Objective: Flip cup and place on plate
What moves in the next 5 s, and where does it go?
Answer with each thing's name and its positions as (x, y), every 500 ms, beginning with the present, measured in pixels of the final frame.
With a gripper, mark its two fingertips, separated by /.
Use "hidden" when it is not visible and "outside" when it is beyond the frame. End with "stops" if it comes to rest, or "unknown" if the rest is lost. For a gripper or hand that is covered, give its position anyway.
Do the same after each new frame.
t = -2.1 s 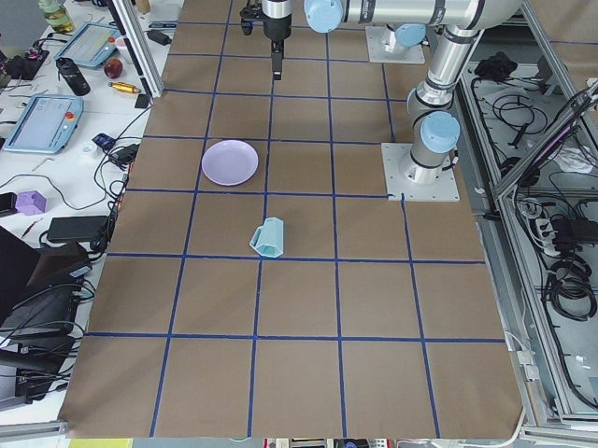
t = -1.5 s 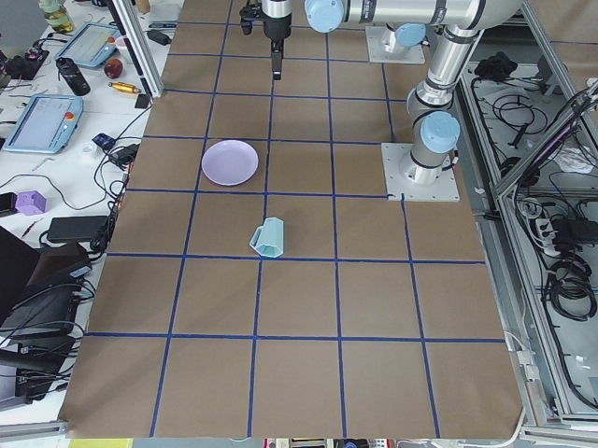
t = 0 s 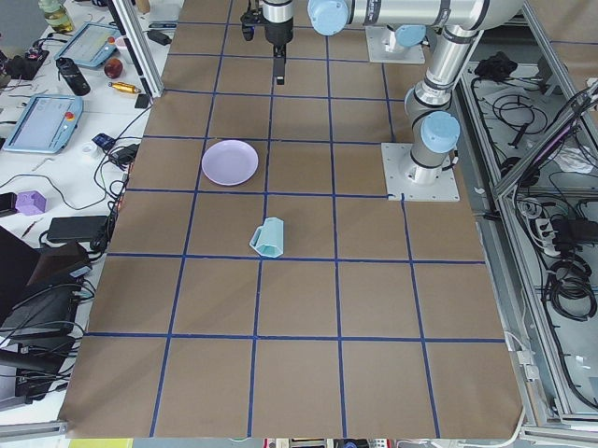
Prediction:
robot's left gripper: (281, 86)/(281, 66) (284, 118)/(285, 95) (288, 159)/(290, 132) (288, 197)/(289, 168) (280, 233)/(282, 203) (272, 255)/(274, 226) (275, 255)/(275, 227) (272, 254)/(273, 228) (275, 244)/(276, 220) (275, 240)/(276, 219) (274, 233)/(275, 222)

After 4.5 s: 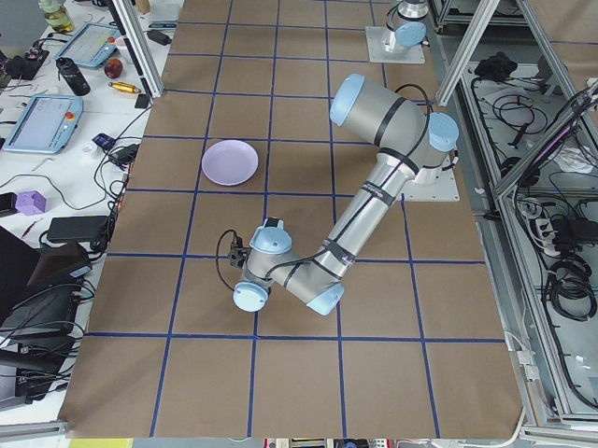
light teal faceted cup: (268, 238) (268, 236) (267, 232) (264, 209) (262, 186) (259, 163) (253, 149) (247, 136) (240, 132) (233, 140) (226, 149)
robot's left gripper: (275, 240)/(276, 219) (274, 233)/(275, 222) (273, 227)/(274, 221) (270, 214)/(271, 213) (264, 190)/(264, 188) (263, 153)/(263, 151) (262, 124)/(262, 122) (254, 112)/(255, 110) (244, 120)/(245, 118) (236, 128)/(237, 127) (233, 138)/(234, 137)

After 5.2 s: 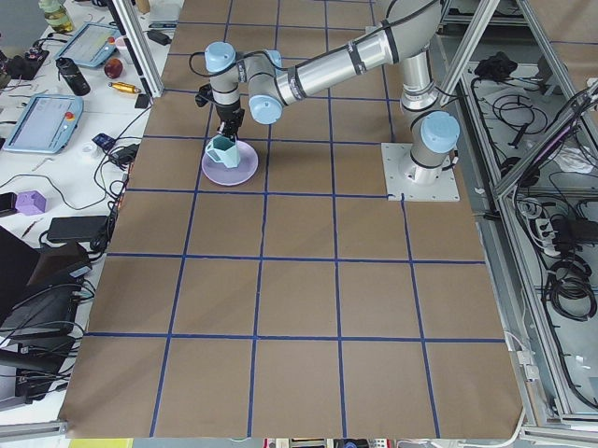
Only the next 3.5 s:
robot's left gripper: (234, 141)/(235, 140) (235, 143)/(236, 142) (236, 145)/(238, 143) (234, 141)/(245, 126) (243, 107)/(252, 89) (261, 84)/(268, 66) (283, 77)/(286, 58) (288, 76)/(290, 57)

